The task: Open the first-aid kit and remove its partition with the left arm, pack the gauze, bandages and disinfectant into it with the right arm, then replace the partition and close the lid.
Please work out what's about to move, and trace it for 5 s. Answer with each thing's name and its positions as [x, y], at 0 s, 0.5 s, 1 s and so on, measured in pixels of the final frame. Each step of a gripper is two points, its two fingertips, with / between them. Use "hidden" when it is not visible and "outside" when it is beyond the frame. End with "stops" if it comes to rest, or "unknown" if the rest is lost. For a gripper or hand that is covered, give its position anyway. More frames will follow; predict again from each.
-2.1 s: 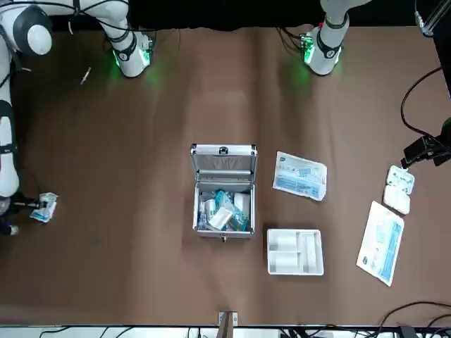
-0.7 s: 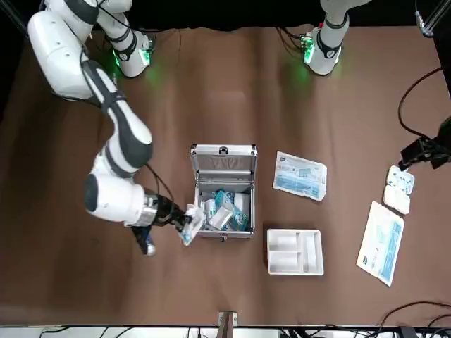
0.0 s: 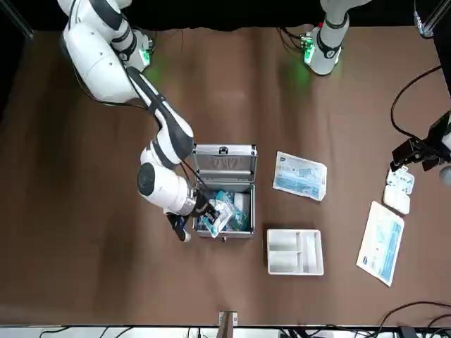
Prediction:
white plastic partition tray: [295, 252] [295, 252] [295, 252] [295, 252] [295, 252] [295, 252] [295, 252] [295, 252] [296, 254] [306, 249] [307, 233]
left gripper: [219, 213]/[216, 216] [221, 210]/[218, 214] [220, 210]/[218, 214] [221, 210]/[215, 217] [225, 213]/[219, 221] [221, 211]/[215, 220] [168, 215]/[161, 225] [115, 217]/[108, 226] [93, 200]/[87, 208] [74, 185]/[71, 191] [63, 179]/[60, 185]
right gripper: [390, 164]/[393, 171] [381, 177]/[384, 184] [349, 209]/[350, 216] [310, 234]/[312, 241] [297, 240]/[300, 245] [292, 242]/[298, 245] [294, 244]/[301, 245] [297, 244]/[300, 245] [298, 245]/[301, 246] [307, 240]/[311, 241] [310, 223]/[313, 224]

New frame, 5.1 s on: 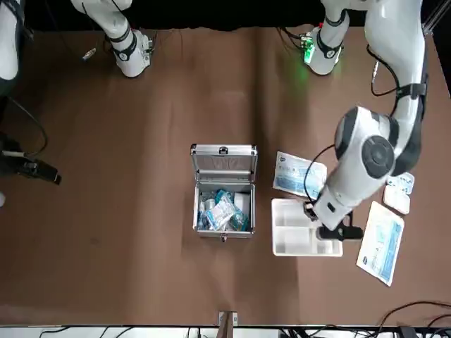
white plastic partition tray: [307, 228] [282, 216] [264, 213] [247, 210] [239, 209] [230, 208] [226, 207] stops
left gripper: [61, 177]/[58, 184] [52, 145]/[50, 152] [50, 140]/[47, 146] [48, 134]/[45, 141] [49, 134]/[47, 141] [51, 134]/[49, 140] stops
right gripper: [309, 218]/[313, 218] [285, 205]/[288, 206] [268, 203]/[271, 204] [251, 201]/[255, 201] [243, 200]/[246, 200] [235, 199]/[238, 200] [230, 198]/[234, 199] [228, 199]/[232, 200] stops

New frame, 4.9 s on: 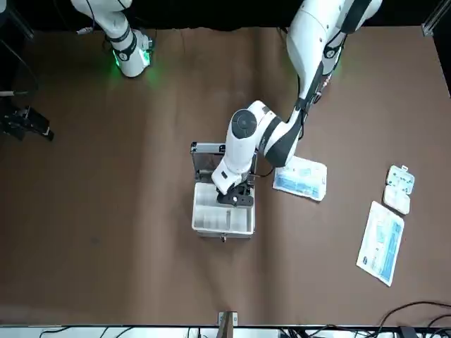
left gripper: [54, 134]/[51, 140] [54, 134]/[51, 141] [55, 134]/[52, 140] [57, 133]/[55, 139] [61, 131]/[58, 137] stops

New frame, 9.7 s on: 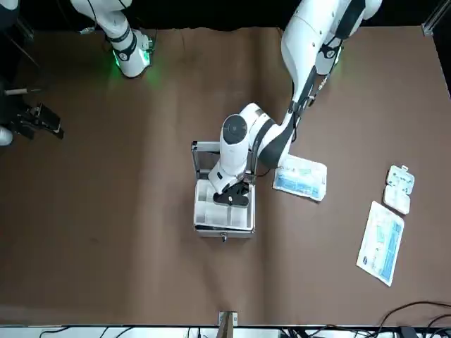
white plastic partition tray: [223, 205] [223, 205] [224, 205] [228, 205] [236, 207] [235, 206] [230, 205] [227, 205] stops
right gripper: [227, 199]/[230, 199] [227, 199]/[230, 199] [227, 198]/[231, 199] [231, 199]/[235, 199] [239, 200]/[243, 201] [237, 199]/[241, 200] [234, 198]/[237, 199] [231, 198]/[234, 199] stops

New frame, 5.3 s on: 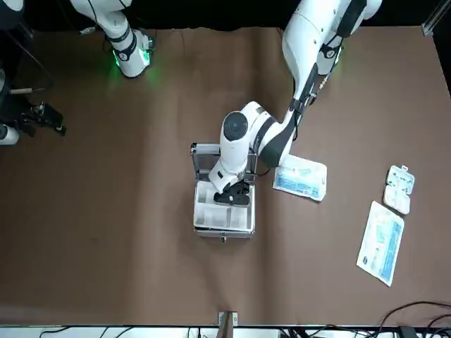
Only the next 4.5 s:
right gripper: [228, 199]/[231, 200] [228, 199]/[231, 200] [228, 199]/[231, 200] [227, 199]/[231, 200] [227, 199]/[231, 200] [228, 200]/[231, 201] [226, 200]/[233, 201] [225, 198]/[236, 199] [226, 194]/[239, 194] [230, 190]/[244, 191]

